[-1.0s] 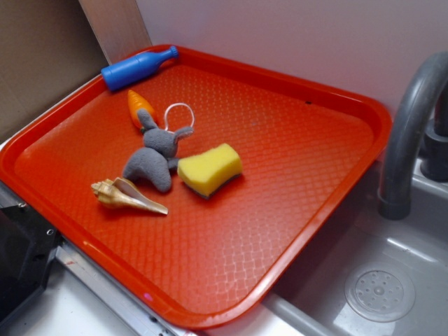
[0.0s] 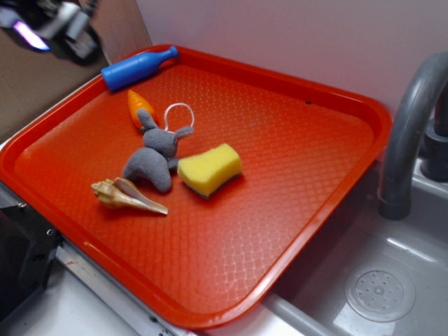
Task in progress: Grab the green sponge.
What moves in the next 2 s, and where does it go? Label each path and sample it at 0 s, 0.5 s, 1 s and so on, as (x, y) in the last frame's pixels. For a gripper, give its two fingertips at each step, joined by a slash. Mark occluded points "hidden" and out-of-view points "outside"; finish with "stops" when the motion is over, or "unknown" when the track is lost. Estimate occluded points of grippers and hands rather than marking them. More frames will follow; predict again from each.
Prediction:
yellow sponge with green scouring pad: (210, 170) (210, 170) (210, 170) (201, 170) (191, 170)
robot's right gripper: (55, 38)/(92, 45) (167, 90)/(203, 116) (199, 141)/(231, 173) (215, 168)/(242, 202) (200, 160)/(220, 181)

